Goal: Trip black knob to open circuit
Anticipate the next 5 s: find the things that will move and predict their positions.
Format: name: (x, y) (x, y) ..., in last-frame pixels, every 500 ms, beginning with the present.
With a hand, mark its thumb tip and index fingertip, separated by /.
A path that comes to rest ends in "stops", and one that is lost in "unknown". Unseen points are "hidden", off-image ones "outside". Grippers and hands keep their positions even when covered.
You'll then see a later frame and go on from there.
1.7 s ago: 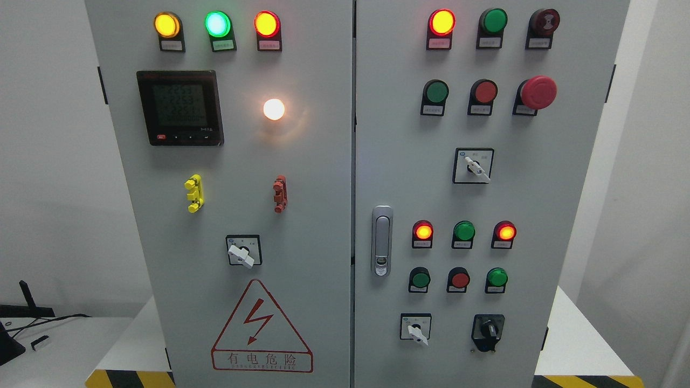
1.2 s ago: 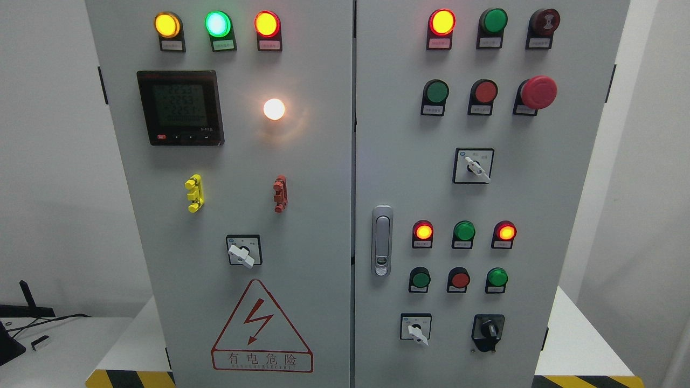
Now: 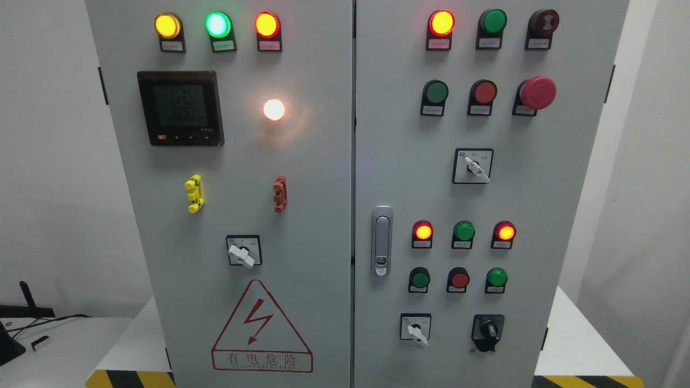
right robot hand: outside outside outside outside (576, 387)/(583, 376) (563, 379)/(573, 365) (538, 371)/(549, 354) (512, 366)/(523, 350) (494, 360)/(504, 346) (490, 355)/(498, 345) (487, 352)/(495, 343)

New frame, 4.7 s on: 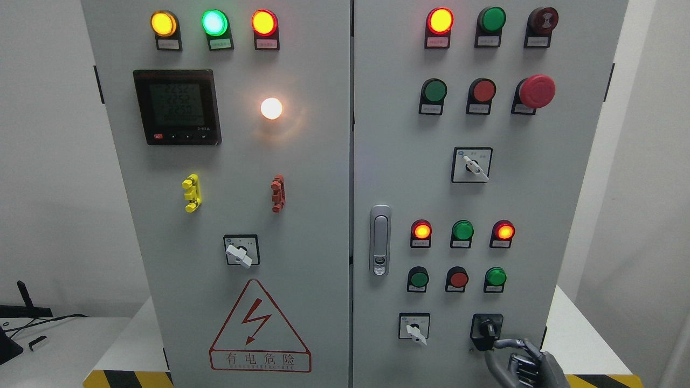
right robot hand: (488, 352)/(496, 344) (485, 351)/(494, 343) (481, 350)/(491, 342) (472, 350)/(487, 342) (467, 349)/(486, 342) (466, 349)/(487, 343) (468, 350)/(487, 344) (472, 353)/(486, 346) (475, 355)/(485, 348) outside outside

